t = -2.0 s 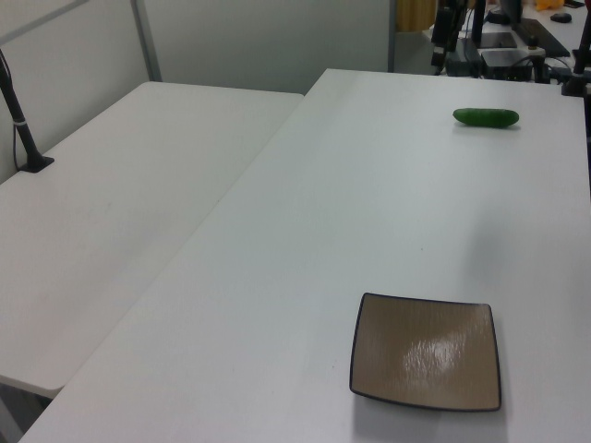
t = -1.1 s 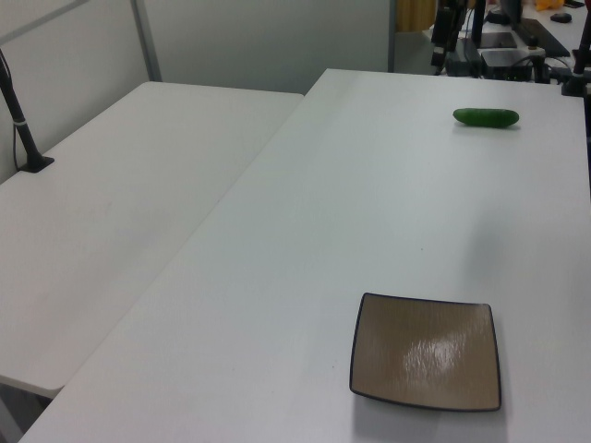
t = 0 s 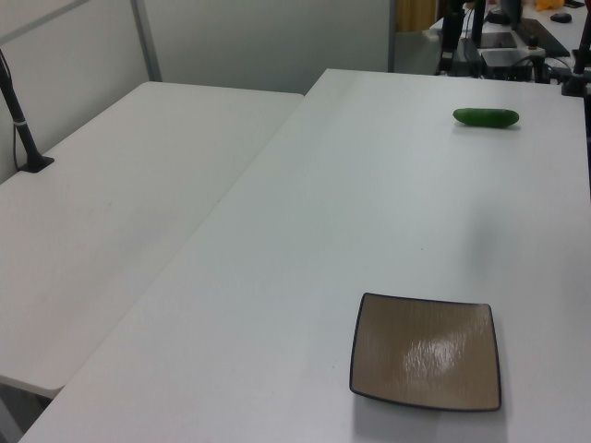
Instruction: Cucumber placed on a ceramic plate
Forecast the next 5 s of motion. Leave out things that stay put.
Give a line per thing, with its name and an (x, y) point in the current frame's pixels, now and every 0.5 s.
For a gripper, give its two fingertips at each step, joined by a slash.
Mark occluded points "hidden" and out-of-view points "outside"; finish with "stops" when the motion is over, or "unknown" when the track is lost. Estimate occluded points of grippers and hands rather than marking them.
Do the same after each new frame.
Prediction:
green cucumber: (486, 117) (486, 117) (486, 117) (486, 117) (486, 117) (486, 117) (486, 117) (486, 118) (486, 111) (484, 91) (476, 70)
gripper: (446, 57)/(444, 72) (455, 46)/(452, 62) (464, 30)/(458, 49) (477, 41)/(467, 60) (480, 80)/(472, 98) (489, 94)/(483, 113) (491, 107)/(486, 126) (490, 115)/(488, 126) (490, 115)/(490, 124) (488, 88)/(488, 96) (477, 70)/(478, 78)

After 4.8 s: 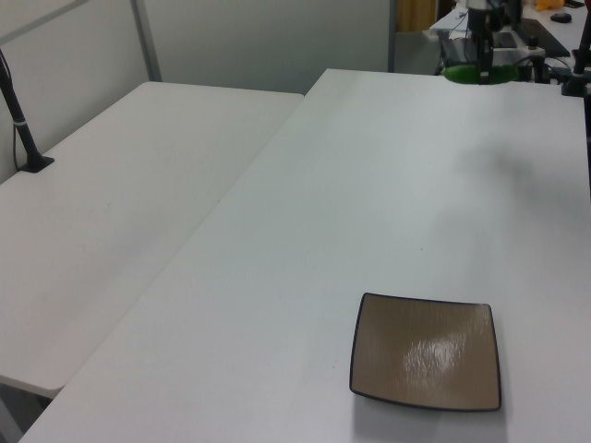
green cucumber: (480, 75) (467, 65) (449, 97) (447, 186) (436, 280) (423, 340) (421, 347) stops
gripper: (482, 75)/(483, 83) (468, 68)/(471, 76) (448, 100)/(451, 109) (454, 181)/(456, 195) (432, 282)/(431, 298) (426, 340)/(425, 358) (426, 330)/(424, 365) (428, 272)/(422, 309) (455, 138)/(438, 165) (478, 69)/(453, 88) (473, 58)/(456, 75)

